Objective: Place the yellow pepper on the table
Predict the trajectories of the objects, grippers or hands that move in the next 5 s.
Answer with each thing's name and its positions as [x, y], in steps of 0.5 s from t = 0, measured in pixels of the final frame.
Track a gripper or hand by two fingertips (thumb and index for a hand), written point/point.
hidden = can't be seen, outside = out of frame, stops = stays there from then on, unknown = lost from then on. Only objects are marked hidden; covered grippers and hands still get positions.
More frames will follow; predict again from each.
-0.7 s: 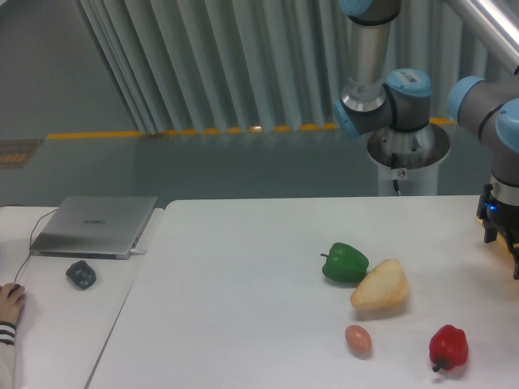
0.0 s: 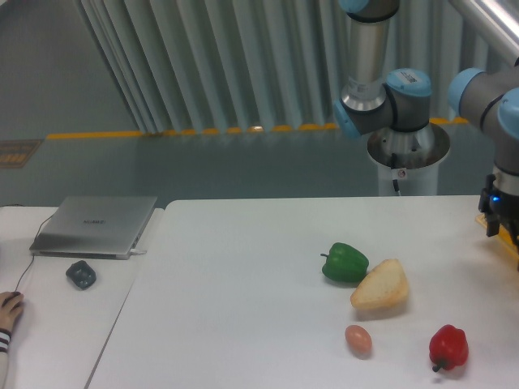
human hand: [0, 298]/[7, 293] [0, 296]/[7, 290] [0, 293]/[7, 287] [0, 291]/[10, 285] [1, 290]/[12, 284] stops
gripper: outside/[489, 236] outside outside outside outside outside outside outside outside outside outside

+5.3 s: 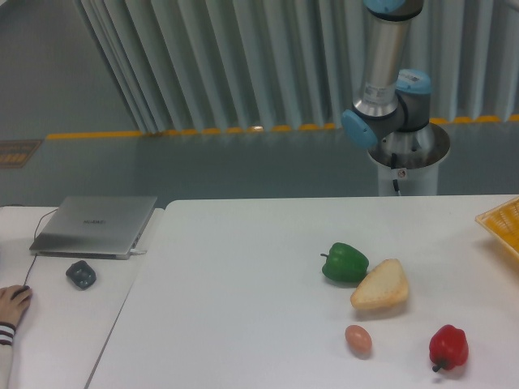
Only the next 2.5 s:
yellow bell pepper: hidden [509, 253] [469, 286] [462, 297] [472, 308] [472, 308]
gripper: outside outside [485, 289]/[471, 275] [480, 300]/[460, 279] [500, 290]/[469, 259] [511, 277]/[484, 243]

